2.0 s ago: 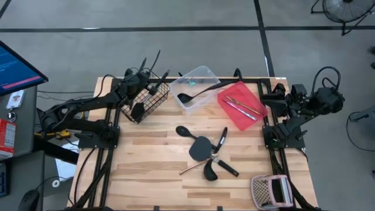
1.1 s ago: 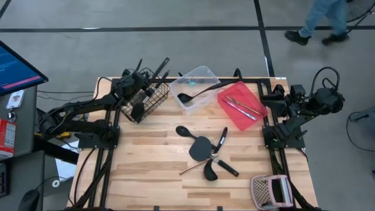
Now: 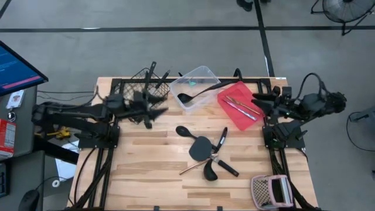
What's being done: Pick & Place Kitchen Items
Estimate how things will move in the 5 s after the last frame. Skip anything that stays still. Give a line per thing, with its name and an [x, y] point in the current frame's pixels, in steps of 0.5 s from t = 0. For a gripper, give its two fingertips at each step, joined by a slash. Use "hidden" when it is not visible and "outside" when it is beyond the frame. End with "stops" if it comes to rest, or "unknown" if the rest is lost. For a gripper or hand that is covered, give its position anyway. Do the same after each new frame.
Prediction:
wide black spatula: [211, 155] [211, 155] [211, 155] [211, 155] [211, 155] [212, 155] [207, 162] [207, 153] stops
robot's left gripper: [167, 99]/[169, 107] [178, 131]/[178, 139] [165, 121]/[164, 127] [156, 119]/[151, 127] [156, 119]/[152, 128] [156, 119]/[152, 127] [158, 120]/[154, 128] [165, 126]/[163, 134] stops
robot's right gripper: [251, 101]/[252, 95] [241, 113]/[244, 109] [225, 139]/[228, 135] [225, 166]/[230, 158] [228, 173]/[232, 164] [231, 167]/[232, 164] [226, 166]/[226, 166] [224, 162]/[224, 162] [219, 166]/[220, 162] stops

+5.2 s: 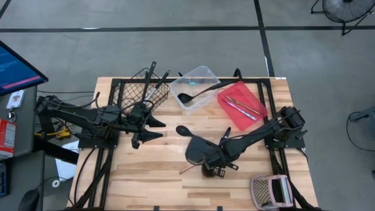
wide black spatula: [209, 155] [203, 161] [203, 162] [202, 163] [203, 161] [206, 155] [203, 155] [197, 156] [195, 155] [193, 154] [190, 151]
robot's left gripper: [166, 126]/[163, 135] [174, 131]/[173, 141] [178, 137]/[177, 148] [178, 138]/[176, 149] [177, 138]/[176, 148] [178, 135]/[177, 145] [179, 131]/[178, 141] [178, 142]/[173, 154] [180, 143]/[177, 154] [179, 147]/[179, 150] [179, 149]/[179, 149]
robot's right gripper: [218, 161]/[219, 158] [218, 156]/[218, 156] [219, 159]/[219, 158] [224, 172]/[226, 163] [225, 166]/[226, 163] [225, 164]/[226, 161] [223, 162]/[224, 160] [218, 159]/[219, 156] [217, 157]/[217, 155] [214, 158]/[215, 156] [213, 156]/[215, 148]

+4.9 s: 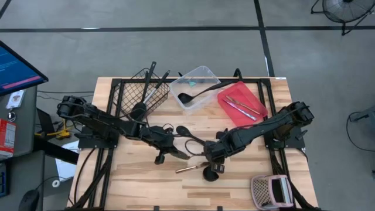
wide black spatula: [192, 155] [182, 138] [170, 129] [156, 145] [154, 151] [151, 157] [151, 158] [151, 158] [151, 158] [150, 157] [149, 135]
black serving spoon: [195, 138] [195, 138] [190, 144] stops
robot's left gripper: [179, 150]/[179, 150] [177, 138]/[177, 138] [171, 124]/[171, 124] [164, 109]/[164, 109] [167, 129]/[167, 129] [172, 151]/[170, 160] [173, 147]/[173, 159] [173, 148]/[173, 159] [171, 150]/[172, 157] [171, 153]/[172, 156] [166, 117]/[167, 120]
robot's right gripper: [213, 158]/[214, 153] [214, 139]/[219, 128] [220, 126]/[227, 116] [205, 139]/[212, 128] [200, 153]/[205, 142] [216, 149]/[221, 137] [228, 144]/[235, 133] [230, 144]/[237, 133] [231, 145]/[237, 134] [231, 143]/[237, 133] [231, 141]/[238, 130]

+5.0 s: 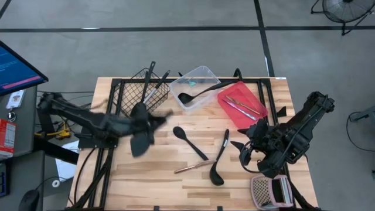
wide black spatula: [149, 135] [141, 98] [139, 86] [139, 93] [141, 96] stops
robot's left gripper: [166, 117]/[167, 120] [146, 70]/[149, 72] [148, 67]/[151, 68] [145, 73]/[147, 74] [144, 73]/[152, 79] [165, 87]/[169, 100] [176, 135]/[176, 149] [186, 151]/[187, 164] [197, 155]/[199, 168] [195, 158]/[198, 171] [195, 157]/[197, 167]
robot's right gripper: [231, 141]/[238, 130] [230, 139]/[237, 129] [231, 142]/[238, 131] [231, 144]/[238, 134] [231, 141]/[237, 131] [234, 137]/[241, 127] [236, 135]/[242, 126] [236, 135]/[242, 125] [236, 135]/[242, 124] [237, 138]/[243, 128] [237, 138]/[243, 128]

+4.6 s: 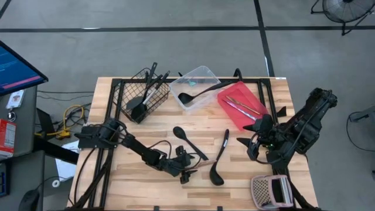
copper table knife: [195, 167] [195, 164] [195, 162] [194, 159] [194, 155] [193, 152] [194, 147] [189, 133] [190, 130] [191, 128] [189, 120]
robot's left gripper: [195, 158]/[197, 170] [194, 158]/[196, 165] [194, 161]/[194, 162] [195, 160]/[195, 161] [193, 154]/[193, 154] [192, 154]/[192, 154] [194, 148]/[194, 148] [192, 134]/[192, 134] [192, 131]/[192, 131] [192, 130]/[192, 130] [192, 121]/[192, 121]

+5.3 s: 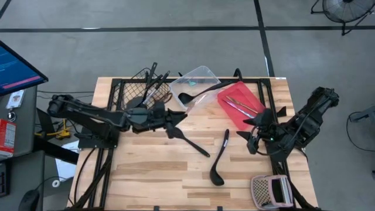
copper table knife: [186, 113] [177, 107] [168, 107] [168, 114] [170, 120] [173, 119] [175, 119] [177, 118] [178, 117] [193, 112] [220, 97]
robot's left gripper: [187, 114]/[187, 114] [178, 110]/[178, 110] [168, 109]/[168, 110] [165, 116]/[165, 117] [174, 121]/[174, 122] [176, 119]/[175, 119] [180, 116]/[180, 116] [180, 117]/[180, 117] [182, 116]/[181, 117] [186, 115]/[183, 120] [189, 116]/[188, 120]
robot's right gripper: [237, 131]/[243, 121] [228, 122]/[235, 112] [208, 112]/[210, 98] [197, 108]/[195, 92] [189, 108]/[183, 93] [189, 114]/[181, 98] [188, 119]/[180, 104] [184, 110]/[184, 109] [184, 112]/[184, 111] [198, 108]/[198, 108] [219, 95]/[219, 95]

